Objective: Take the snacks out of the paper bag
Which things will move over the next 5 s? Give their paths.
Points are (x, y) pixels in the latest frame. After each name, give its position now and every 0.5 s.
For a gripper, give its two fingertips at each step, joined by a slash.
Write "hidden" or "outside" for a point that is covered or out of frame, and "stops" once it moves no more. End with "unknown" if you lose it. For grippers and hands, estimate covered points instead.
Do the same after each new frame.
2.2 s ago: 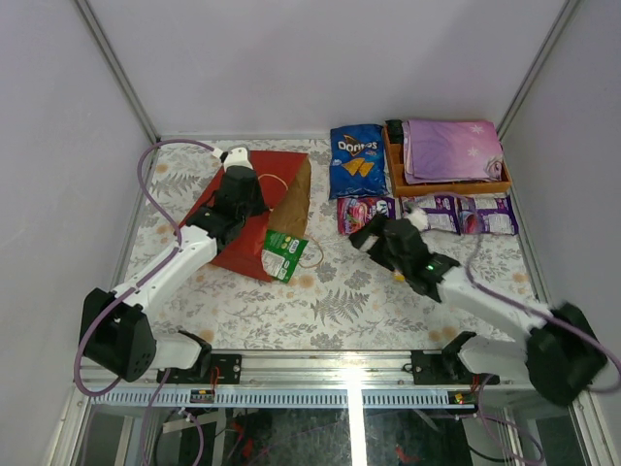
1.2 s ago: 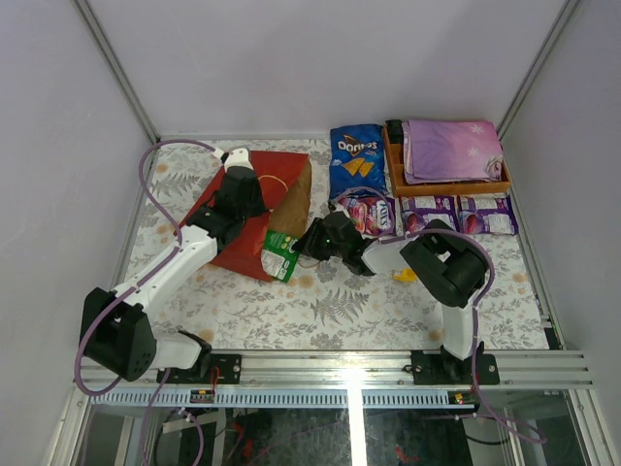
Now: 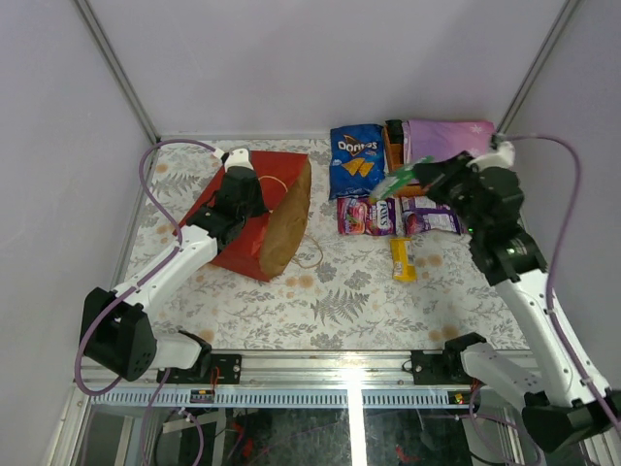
green snack packet: (398, 180) (462, 235) (453, 247) (454, 260) (459, 265) (458, 266) (458, 266) (458, 266) (467, 266) (473, 266) (473, 266)
robot's left gripper: (260, 197)/(260, 197) (264, 201)/(264, 201) (267, 203)/(267, 203) (267, 203)/(267, 203) (268, 203)/(268, 203) (270, 204)/(270, 204) (274, 205)/(274, 205) stops
robot's right gripper: (415, 165)/(415, 165) (477, 218)/(477, 218) (457, 241)/(457, 241) (460, 270)/(460, 270) (476, 273)/(477, 274) (485, 237)/(504, 268) (435, 255)/(439, 258) (429, 257)/(429, 257) (448, 258)/(448, 258) (443, 253)/(443, 253) (438, 263)/(438, 263)

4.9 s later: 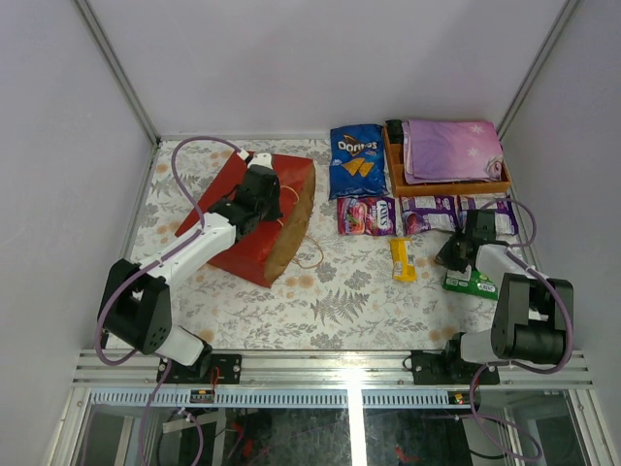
red paper bag: (256, 217) (256, 217) (252, 218) (245, 222) (239, 225) stops
robot's left gripper: (277, 206)/(277, 206) (278, 207)/(278, 207) (274, 205)/(274, 205) (261, 212)/(261, 212) (216, 234)/(216, 234) (221, 232)/(221, 232) (236, 229)/(236, 229) (242, 228)/(242, 228) stops
robot's right gripper: (436, 260)/(436, 260) (452, 267)/(452, 267) (462, 254)/(463, 255) (347, 237)/(363, 240) (289, 256)/(307, 258) (275, 260)/(289, 260) (242, 254)/(251, 259) (234, 242)/(241, 247) (235, 244)/(242, 249) (234, 255)/(241, 259) (224, 241)/(230, 247)

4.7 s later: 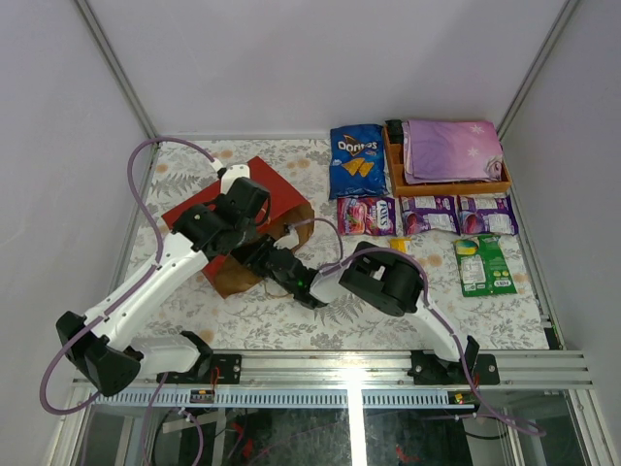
green snack packet: hidden hidden hidden (233, 254) (281, 253) (364, 252) (438, 252) (452, 258) (446, 261) (428, 259) (392, 256)
yellow snack bar: (403, 259) (403, 259) (403, 259) (403, 259) (403, 259) (403, 259) (403, 259) (403, 259) (403, 259) (403, 259) (384, 259)
robot's left gripper: (244, 227)/(244, 227) (243, 227)/(243, 227) (244, 229)/(244, 229) (233, 228)/(233, 228) (221, 220)/(221, 220) (218, 222)/(218, 222) (223, 223)/(223, 223) stops
robot's right gripper: (231, 250)/(237, 254) (228, 243)/(236, 251) (225, 238)/(231, 245) (227, 237)/(227, 237) (260, 245)/(260, 245) (366, 234)/(366, 234) (449, 233)/(449, 233) (462, 243)/(462, 243) (448, 249)/(448, 249) (416, 245)/(416, 245) (381, 240)/(381, 240)

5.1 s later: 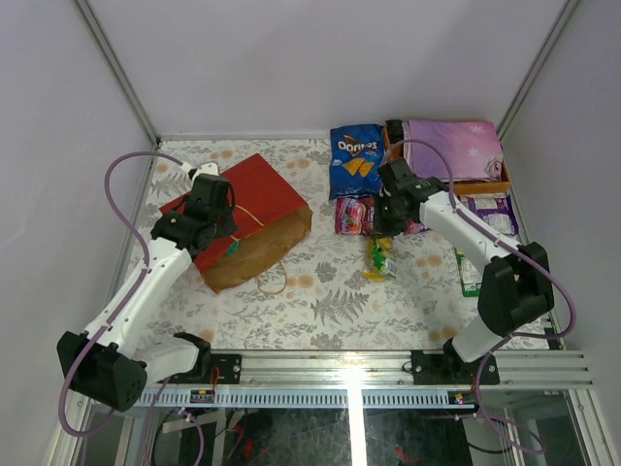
green snack packet: (381, 255) (387, 257) (413, 275) (415, 275) (412, 269) (414, 257) (422, 255) (426, 254) (428, 257) stops
yellow snack bar: (376, 258) (354, 255) stops
robot's right gripper: (373, 237)/(373, 237) (396, 246)/(396, 246) (425, 261)/(448, 264) (404, 260)/(430, 263) (397, 279)/(424, 283) (401, 266)/(432, 265) (398, 254)/(430, 254) (391, 251)/(418, 255) (401, 251)/(426, 259) (402, 247)/(424, 261) (422, 233)/(454, 247)

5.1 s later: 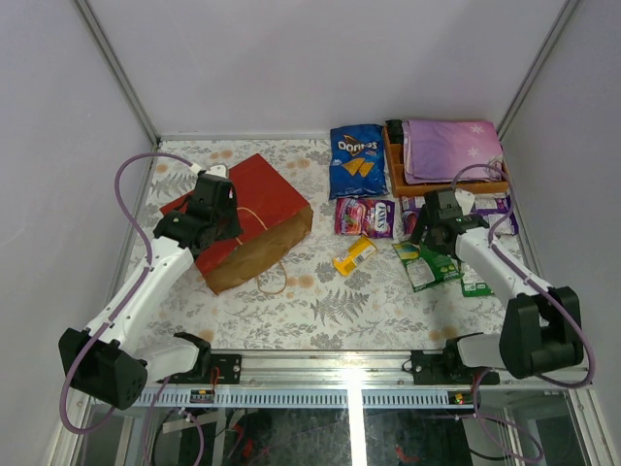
robot's right gripper: (420, 242)/(452, 254) (412, 259)/(442, 272) (414, 257)/(441, 275) (415, 256)/(440, 277) (406, 219)/(431, 236) (333, 256)/(352, 254) (333, 252)/(347, 249) (327, 256)/(339, 253) (338, 266)/(354, 262) (320, 248)/(336, 245) (326, 244)/(342, 243)

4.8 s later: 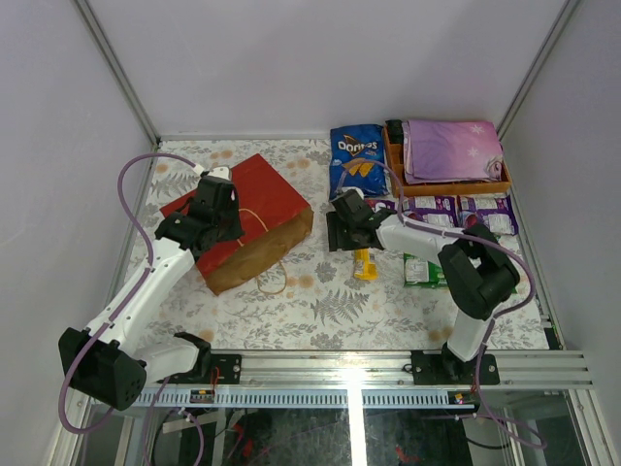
yellow snack bar: (365, 258) (365, 258) (365, 258) (366, 258) (370, 254) (381, 255) (379, 255) (379, 255) (381, 256) (388, 261) (386, 260)
robot's left gripper: (239, 228)/(239, 228) (240, 229)/(240, 229) (246, 232)/(246, 232) (246, 232)/(246, 232) (249, 234)/(249, 234) (253, 236)/(253, 236) stops
robot's right gripper: (330, 247)/(348, 246) (337, 256)/(357, 240) (337, 269)/(338, 241) (348, 280)/(347, 258) (355, 272)/(356, 250) (365, 280)/(369, 258) (359, 226)/(370, 218) (372, 255)/(388, 251) (377, 262)/(387, 260) (387, 266)/(397, 267) (383, 269)/(386, 270)

